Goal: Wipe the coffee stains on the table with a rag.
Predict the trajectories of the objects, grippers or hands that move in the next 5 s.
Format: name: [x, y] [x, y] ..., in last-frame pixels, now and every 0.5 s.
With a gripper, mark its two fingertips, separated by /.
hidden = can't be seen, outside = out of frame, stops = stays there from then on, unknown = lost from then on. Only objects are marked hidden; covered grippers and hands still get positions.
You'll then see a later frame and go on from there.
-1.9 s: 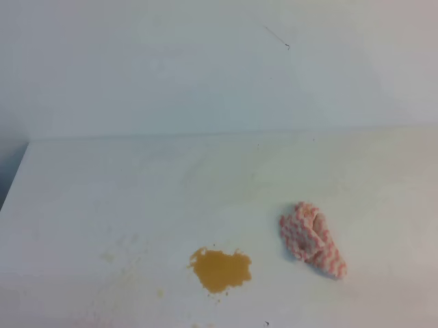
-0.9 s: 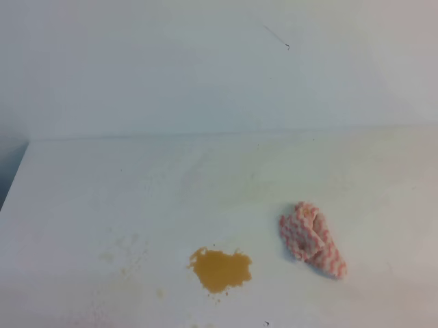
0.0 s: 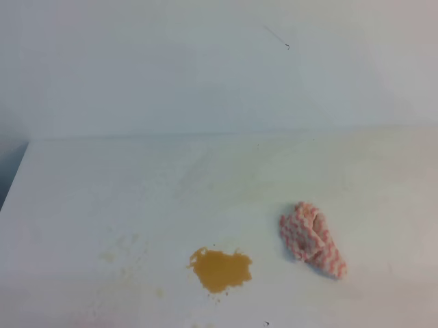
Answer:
pink and white striped rag: [312, 240] [312, 240] [312, 240] [312, 240] [312, 240] [312, 240] [312, 240] [312, 240] [254, 236] [196, 231] [178, 248]
robot's right gripper: outside outside outside outside outside outside [345, 222]/[368, 216] [299, 224]/[337, 211] [303, 251]/[318, 246] [233, 227]/[235, 227] [196, 244]/[198, 244]

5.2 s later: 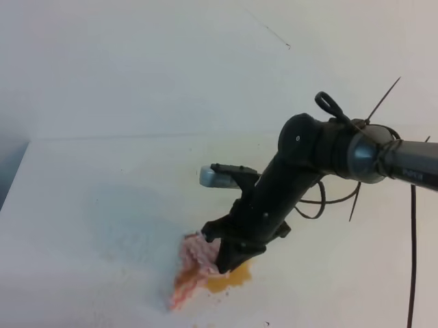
pink and white striped rag: [196, 267] [246, 265] [257, 228] [217, 276] [142, 280] [176, 272] [257, 231] [308, 185] [318, 218] [320, 225] [320, 225]
robot's right gripper: [222, 264]/[223, 264] [284, 251]/[286, 250] [268, 220]/[270, 219] [199, 285]/[201, 284] [130, 264]/[132, 264] [210, 279]/[212, 279] [294, 217]/[296, 216] [324, 144]/[330, 141] [326, 149]/[350, 135] [391, 109]/[393, 107] outside

